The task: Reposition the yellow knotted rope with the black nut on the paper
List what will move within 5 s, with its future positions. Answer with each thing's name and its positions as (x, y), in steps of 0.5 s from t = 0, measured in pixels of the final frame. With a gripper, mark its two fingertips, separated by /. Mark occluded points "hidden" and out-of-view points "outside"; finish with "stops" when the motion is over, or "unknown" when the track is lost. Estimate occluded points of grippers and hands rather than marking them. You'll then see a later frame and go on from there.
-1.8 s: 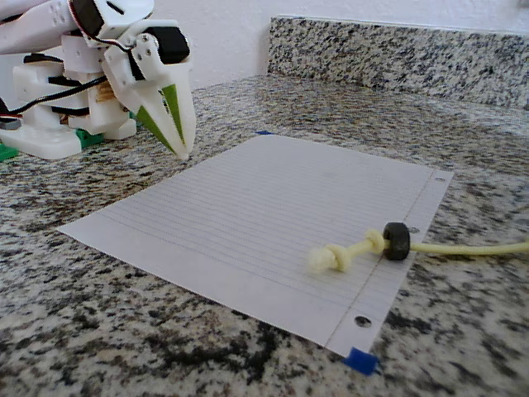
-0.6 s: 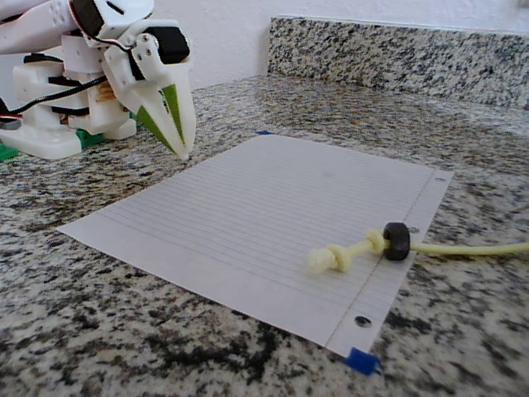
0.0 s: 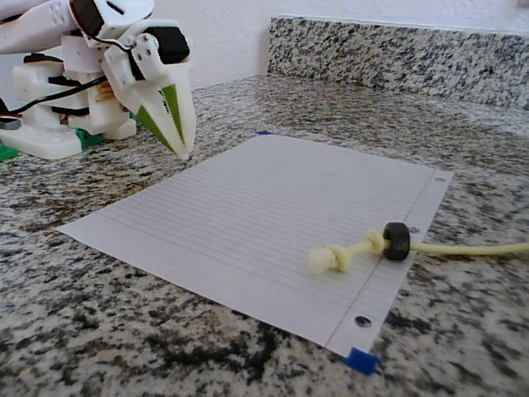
white and green gripper: (183, 160)/(188, 157) (205, 148)/(210, 145) (228, 135)/(233, 131) (258, 130)/(267, 125) (293, 175)/(319, 166) (312, 203)/(338, 198) (322, 228)/(348, 226) (319, 249)/(343, 250) (318, 262)/(344, 266) (320, 263)/(351, 269) (323, 262)/(345, 267)

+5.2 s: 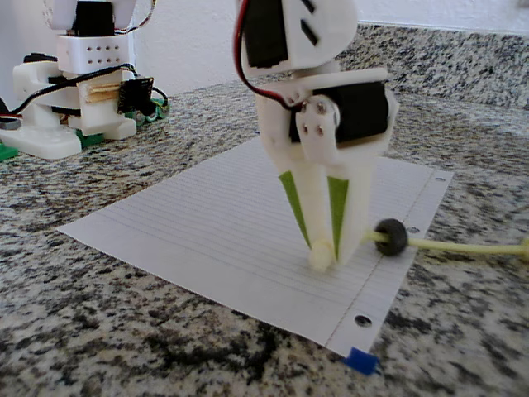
yellow knotted rope: (416, 244) (376, 200) (336, 155) (302, 122) (291, 133) (279, 145) (274, 167) (268, 190) (266, 199) stops
black hex nut: (391, 237) (369, 236) (348, 234) (326, 232) (302, 226) (279, 220) (282, 216) (286, 211) stops
white and green gripper: (324, 261)/(341, 265) (291, 184)/(306, 184) (258, 106)/(271, 103) (236, 43)/(246, 37) (256, 39)/(263, 33) (277, 36)/(281, 28) (286, 60)/(294, 50) (295, 85)/(307, 72) (292, 108)/(309, 96) (280, 131)/(304, 121) (268, 155)/(295, 149)

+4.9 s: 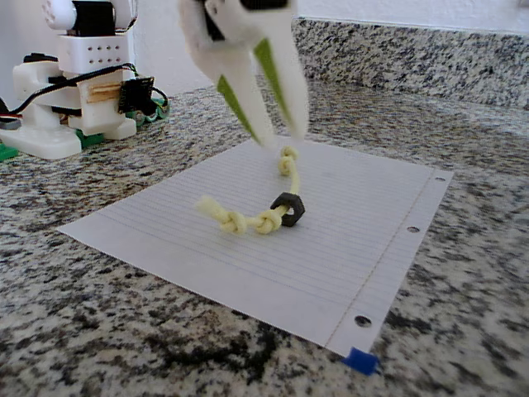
yellow knotted rope: (266, 199) (266, 199) (266, 199) (266, 199) (267, 199) (267, 198) (265, 124) (230, 88) (144, 111) (163, 124) (208, 133)
black hex nut: (288, 209) (288, 209) (288, 209) (287, 209) (286, 210) (285, 210) (280, 153) (237, 131) (136, 164) (144, 179) (180, 191)
white and green gripper: (271, 149)/(299, 141) (254, 178)/(276, 177) (237, 207)/(253, 213) (229, 226)/(240, 235) (233, 229)/(242, 237) (236, 232)/(245, 238) (214, 106)/(223, 105) (201, 31)/(210, 25) outside outside outside

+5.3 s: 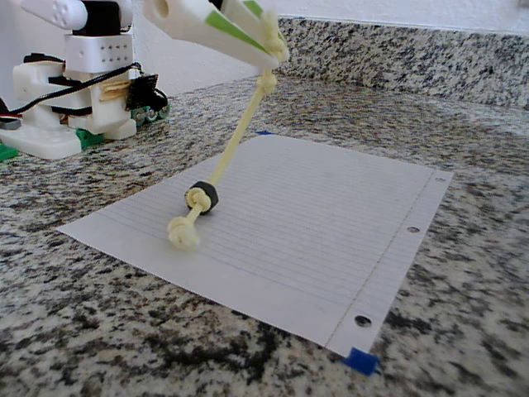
yellow knotted rope: (236, 139) (247, 145) (253, 149) (256, 153) (257, 158) (256, 166) (256, 173) stops
black hex nut: (202, 198) (218, 194) (226, 192) (231, 191) stops
white and green gripper: (275, 67)/(283, 55) (288, 81)/(293, 76) (292, 90)/(296, 88) (292, 94)/(296, 93) (289, 97)/(294, 95) (285, 99)/(290, 96) (281, 101)/(286, 96) (275, 125)/(280, 120) (267, 164)/(273, 161) (259, 203)/(266, 201) (276, 172)/(284, 168)

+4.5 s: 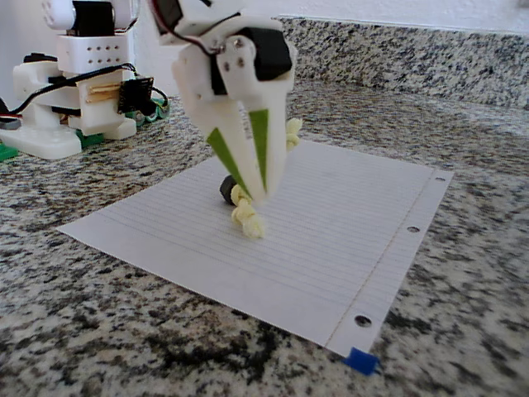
white and green gripper: (259, 203)/(266, 201) (276, 172)/(284, 168) (293, 140)/(301, 136) (311, 108)/(318, 103) (272, 122)/(278, 118) (233, 136)/(238, 133) (193, 150)/(198, 147) (192, 153)/(198, 150) (191, 155)/(197, 152) stops

